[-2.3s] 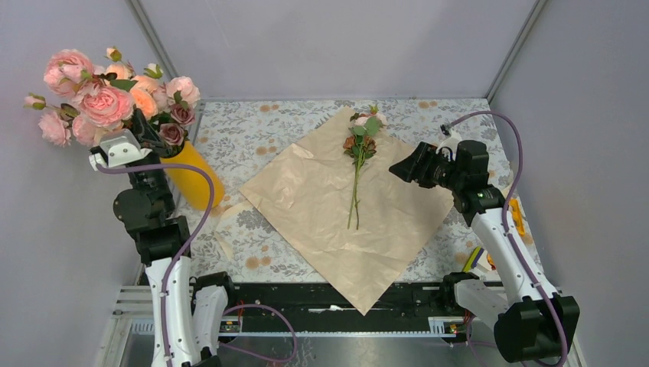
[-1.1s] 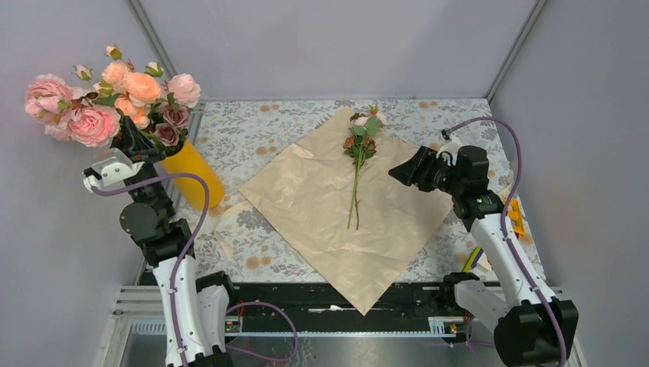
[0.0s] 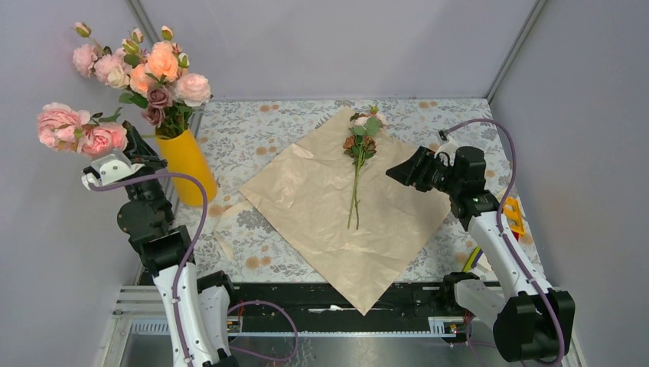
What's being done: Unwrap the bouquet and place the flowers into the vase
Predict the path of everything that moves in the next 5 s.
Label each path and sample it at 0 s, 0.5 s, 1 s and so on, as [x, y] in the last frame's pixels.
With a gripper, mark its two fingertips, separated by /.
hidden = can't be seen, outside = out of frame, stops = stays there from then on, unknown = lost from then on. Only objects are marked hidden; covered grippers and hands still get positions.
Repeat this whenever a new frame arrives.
pink rose stem: [99, 136] [97, 140] [94, 143] [93, 137] [94, 121] [107, 114] [121, 113] [129, 116] [129, 120] stops
robot's left gripper: [128, 127]/[131, 125] [124, 134]/[127, 133] [118, 141]/[121, 140] [108, 130]/[111, 129] [114, 126]/[117, 125] [130, 122]/[133, 121] [145, 130]/[148, 129] [148, 134]/[151, 134] [149, 139]/[152, 138] [150, 143]/[154, 142] [140, 141]/[164, 134]
robot's right gripper: [387, 171]/[398, 174] [387, 170]/[397, 173] [386, 170]/[396, 174] [386, 168]/[396, 172] [390, 150]/[400, 152] [393, 153]/[404, 154] [392, 153]/[403, 155] [392, 154]/[403, 155] [392, 155]/[403, 157] stops

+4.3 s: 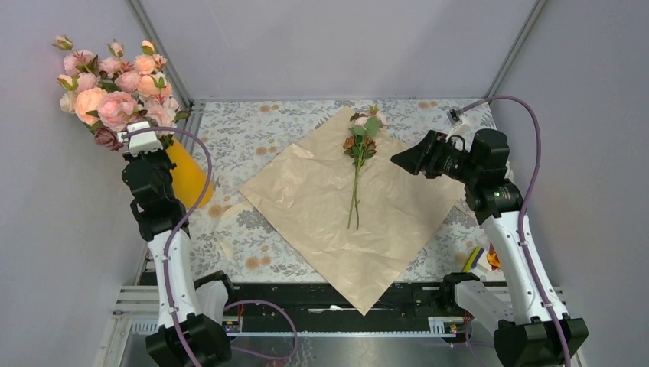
pink rose stem: [130, 122] [132, 122] [135, 123] [137, 124] [138, 127] [139, 129] stops
robot's left gripper: [149, 141]/[152, 141] [148, 145]/[163, 141] [141, 137]/[160, 132] [152, 139]/[155, 138] [155, 144]/[157, 143] [154, 144]/[157, 143] [150, 159]/[177, 151] [159, 169]/[193, 157] [209, 168]/[241, 167] [249, 167]/[277, 173] [246, 166]/[275, 171]
robot's right gripper: [392, 157]/[403, 158] [392, 159]/[402, 160] [391, 160]/[402, 161] [391, 161]/[401, 161] [391, 162]/[401, 162] [390, 164]/[400, 163] [391, 165]/[401, 164] [391, 167]/[401, 165] [388, 170]/[399, 171] [357, 181]/[370, 183] [351, 174]/[361, 176]

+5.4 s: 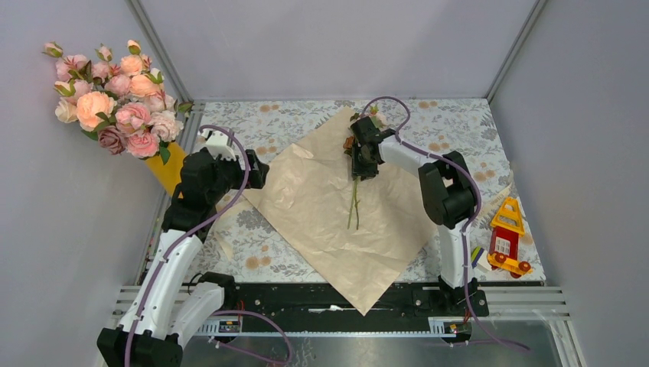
pale pink peony stem: [362, 154] [362, 154] [361, 151] [356, 130] [347, 120] [330, 114] [320, 112] [318, 114] [314, 102] [272, 74] [249, 65]
robot's left gripper: [239, 164]/[268, 166] [240, 165]/[269, 167] [241, 165]/[269, 167] [246, 161]/[273, 162] [293, 147]/[308, 148] [327, 140]/[336, 139] [328, 134]/[335, 133] [331, 135]/[332, 134] [330, 135]/[330, 135] [242, 98]/[243, 98] [214, 92]/[215, 93]
robot's right gripper: [354, 178]/[361, 179] [355, 177]/[358, 177] [355, 176]/[355, 176] [358, 160]/[358, 160] [353, 160]/[353, 160] [342, 159]/[342, 159] [336, 166]/[336, 166] [335, 170]/[335, 170] [334, 176]/[344, 167] [372, 170]/[391, 165] [389, 165]/[407, 164]

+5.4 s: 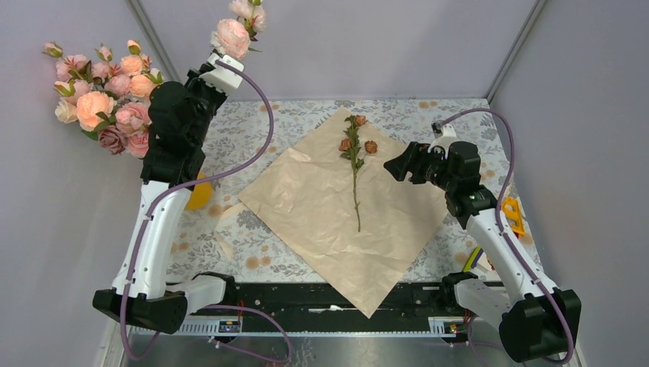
pink rose stem: [140, 133] [140, 133] [140, 133] [139, 133] [136, 134] [133, 135] [132, 135] [131, 135] stops
pale pink peony stem: [231, 59] [223, 54] [209, 59] [194, 63] [183, 60] [172, 54] [172, 59] [174, 68] [172, 76] [172, 81] [171, 85]
robot's left gripper: [207, 71]/[208, 72] [202, 57]/[203, 58] [193, 78]/[195, 79] [185, 84]/[186, 84] [177, 84]/[179, 85] [177, 75]/[179, 75] [168, 61]/[170, 61] [178, 90]/[179, 90] [175, 98]/[177, 98] [174, 102]/[176, 102] [172, 103]/[174, 103]
robot's right gripper: [385, 163]/[402, 163] [382, 167]/[397, 168] [381, 169]/[395, 170] [380, 170]/[394, 170] stops

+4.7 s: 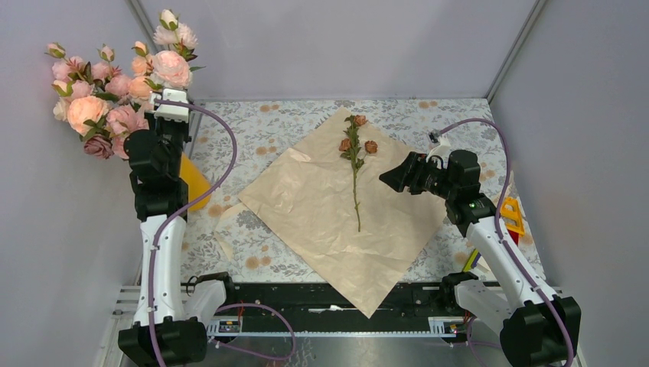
pale pink peony stem: [172, 83] [170, 87] [169, 91] [164, 93] [165, 96] [176, 102] [187, 108] stops
robot's left gripper: [174, 102]/[176, 102] [174, 110]/[176, 110] [173, 112]/[174, 112] [168, 115]/[169, 115] [167, 116]/[169, 116] [167, 124]/[177, 123] [168, 131]/[187, 131] [162, 126]/[191, 126] [156, 126]/[196, 126] [151, 125]/[194, 125] [161, 127]/[202, 128]

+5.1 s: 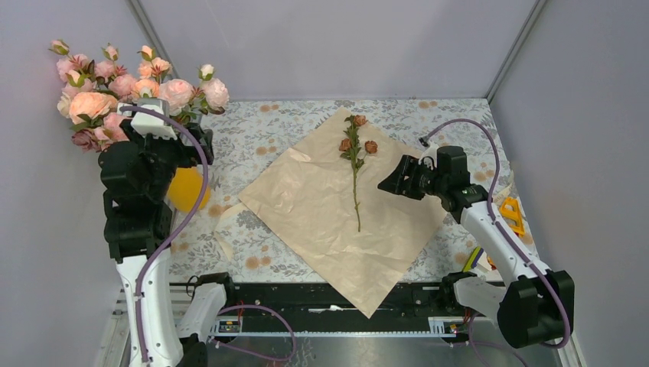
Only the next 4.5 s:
rust-brown rose stem: [357, 162] [357, 162] [357, 162] [357, 162] [357, 162] [357, 162] [356, 159] [341, 135] [324, 125] [313, 134]
robot's left gripper: [172, 127]/[211, 129] [266, 160]/[293, 171] [276, 168]/[302, 176] [275, 167]/[302, 176] [274, 168]/[301, 177] [273, 167]/[300, 176] [277, 167]/[303, 174] [306, 155]/[322, 159] [330, 150]/[336, 156] [333, 150]/[334, 155]
robot's right gripper: [378, 186]/[391, 189] [356, 196]/[371, 194] [345, 185]/[356, 184] [350, 183]/[358, 183] [354, 183]/[358, 183] [357, 181]/[357, 181] [357, 179]/[357, 179] [348, 161]/[348, 161] [335, 175]/[335, 175] [330, 187]/[330, 187]

